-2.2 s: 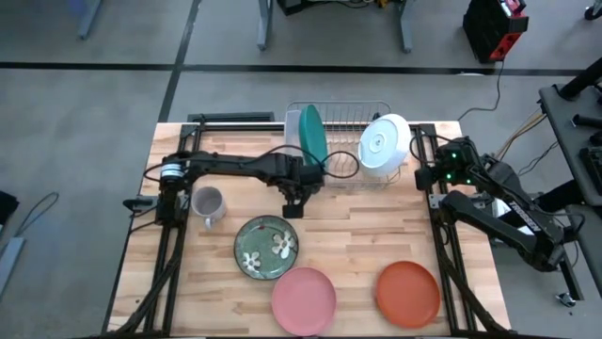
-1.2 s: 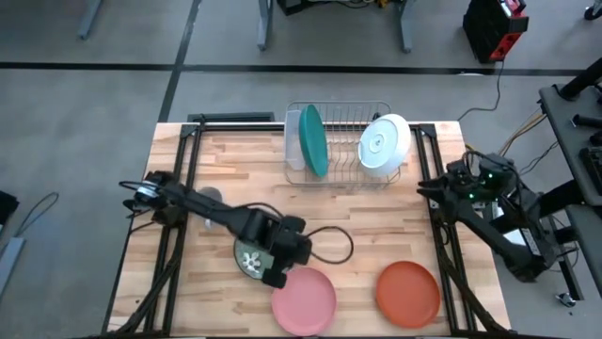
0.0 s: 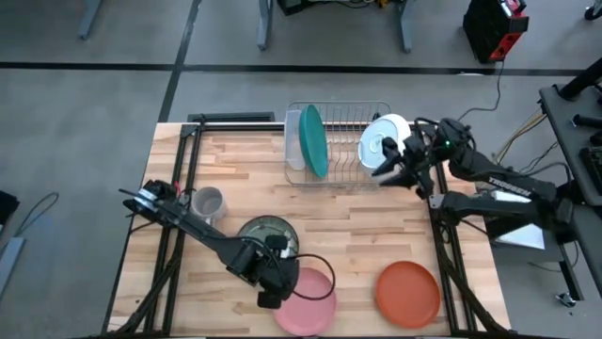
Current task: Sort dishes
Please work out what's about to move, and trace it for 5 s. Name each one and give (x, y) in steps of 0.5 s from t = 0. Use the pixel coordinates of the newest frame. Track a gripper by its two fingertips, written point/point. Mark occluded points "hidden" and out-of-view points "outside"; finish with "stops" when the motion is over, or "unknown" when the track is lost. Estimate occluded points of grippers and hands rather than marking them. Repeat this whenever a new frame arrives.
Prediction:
pink plate: (304, 301) (304, 301) (303, 301) (303, 301) (306, 301) (309, 301) (324, 266) (343, 211) (366, 128) (369, 123) (363, 147)
left gripper: (276, 284)/(284, 276) (275, 289)/(284, 284) (274, 293)/(283, 291) (276, 296)/(281, 296) (277, 298)/(283, 296) (279, 300)/(285, 296) (290, 282)/(286, 273) (297, 253)/(286, 242) (283, 201)/(280, 200) (274, 159)/(271, 159) (270, 176)/(267, 175)
right gripper: (378, 185)/(372, 174) (372, 219)/(368, 210) (364, 251)/(362, 242) (349, 269)/(345, 261) (340, 278)/(337, 272) (330, 287)/(329, 283) (343, 256)/(342, 253) (363, 206)/(363, 203) (382, 133)/(383, 131) (372, 117)/(375, 115) (369, 138)/(371, 135)

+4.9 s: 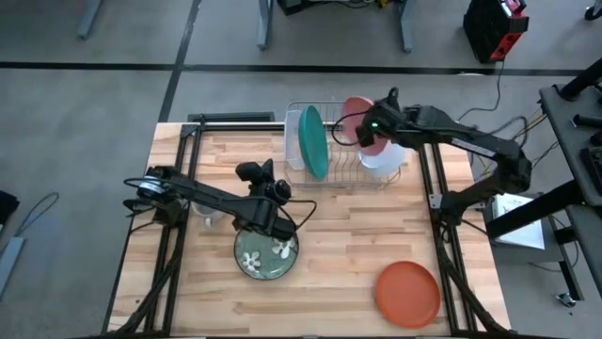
pink plate: (364, 126) (357, 233) (339, 267) (330, 287) (333, 287) stops
green floral plate: (266, 247) (266, 247) (266, 247) (266, 247) (267, 247) (272, 247) (282, 248) (283, 247) (284, 247) (283, 246) (281, 240)
left gripper: (272, 159)/(270, 159) (262, 244)/(255, 237) (251, 252)/(254, 243) (243, 257)/(252, 248) (240, 256)/(248, 251) (244, 255)/(248, 253) (254, 258)/(258, 255) (256, 259)/(262, 255) (257, 260)/(266, 252) (257, 262)/(263, 253) (266, 266)/(256, 250)
right gripper: (369, 119)/(372, 116) (373, 216)/(371, 212) (355, 249)/(353, 245) (347, 269)/(345, 264) (355, 269)/(350, 262) (352, 258)/(343, 250) (325, 233)/(318, 226) (315, 239)/(308, 233) (309, 241)/(304, 236) (308, 240)/(305, 236) (302, 235)/(300, 232)

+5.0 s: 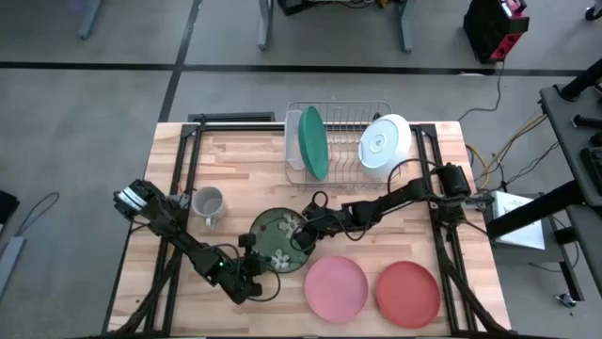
green floral plate: (281, 240) (307, 206) (332, 172) (361, 134) (369, 123) (366, 128) (363, 132) (363, 134) (363, 136) (361, 141) (359, 144)
left gripper: (266, 266)/(256, 250) (269, 250)/(262, 241) (272, 233)/(269, 232) (271, 211)/(268, 210) (269, 176)/(267, 175) (270, 177)/(268, 176) (271, 179)/(269, 178) (271, 179)/(269, 178) (271, 179)/(269, 178) (273, 181)/(271, 180) (276, 189)/(275, 188)
right gripper: (302, 235)/(300, 232) (326, 206)/(325, 202) (350, 176)/(350, 172) (374, 141)/(376, 137) (373, 127)/(376, 125) (368, 129)/(371, 127) (362, 131)/(366, 130) (361, 133)/(365, 132) (361, 135)/(367, 134) (360, 139)/(371, 133) (360, 153)/(374, 143)

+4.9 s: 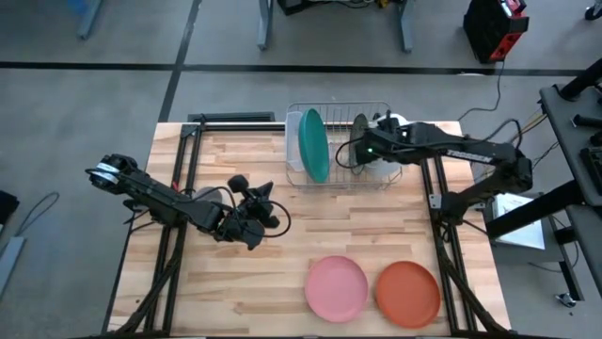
left gripper: (274, 183)/(272, 182) (286, 216)/(286, 214) (299, 249)/(299, 246) (305, 267)/(307, 265) (306, 278)/(310, 275) (306, 280)/(310, 277) (306, 280)/(310, 277) (306, 280)/(309, 277) (307, 283)/(309, 275) (304, 284)/(305, 272) (294, 280)/(295, 266)
right gripper: (359, 142)/(374, 133) (364, 196)/(374, 184) (369, 249)/(374, 236) (366, 262)/(371, 248) (361, 263)/(366, 251) (357, 266)/(362, 256) (353, 270)/(358, 261) (345, 280)/(351, 272) (347, 276)/(351, 271) (350, 270)/(353, 267) (354, 265)/(356, 263)

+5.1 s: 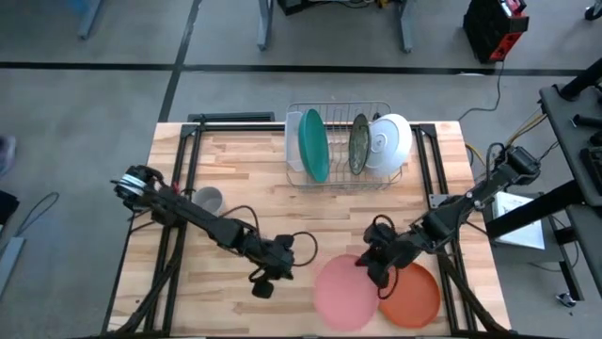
pink plate: (346, 293) (372, 289) (348, 149) (347, 107) (334, 123) (330, 188) (319, 188) (309, 188) (304, 188) stops
left gripper: (293, 279)/(293, 265) (290, 242)/(290, 240) (265, 191)/(263, 189) (270, 178)/(268, 176) (293, 170)/(293, 168) (277, 168)/(277, 165) (274, 181)/(279, 171) (270, 194)/(278, 177) (282, 182)/(287, 172) (291, 172)/(296, 168) (287, 172)/(299, 169)
right gripper: (355, 265)/(357, 263) (366, 267)/(369, 267) (380, 147)/(383, 145) (380, 110)/(383, 108) (368, 121)/(371, 120) (357, 183)/(359, 181) (348, 183)/(351, 180) (340, 183)/(344, 180) (331, 189)/(337, 185) (323, 198)/(331, 191) (319, 204)/(330, 194)

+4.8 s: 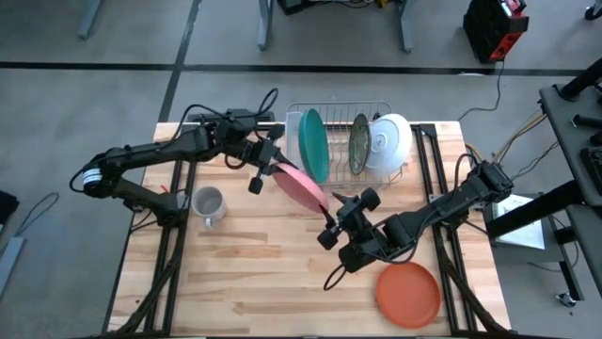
pink plate: (300, 188) (302, 188) (305, 180) (329, 153) (353, 125) (350, 127) (345, 133) (346, 133) (347, 133) (346, 133) (341, 132)
left gripper: (287, 172)/(299, 169) (287, 172)/(299, 169) (297, 169)/(301, 157) (289, 136)/(286, 117) (280, 103)/(271, 77) (281, 103)/(271, 79) (281, 108)/(273, 84) (281, 110)/(272, 86) (281, 112)/(271, 87) stops
right gripper: (320, 205)/(332, 193) (317, 202)/(326, 195) (326, 188)/(331, 186) (346, 164)/(350, 161) (366, 139)/(370, 137) (359, 137)/(362, 135) (350, 138)/(354, 137) (348, 138)/(353, 136) (347, 137)/(351, 136) (344, 135)/(351, 134) (340, 132)/(353, 130)

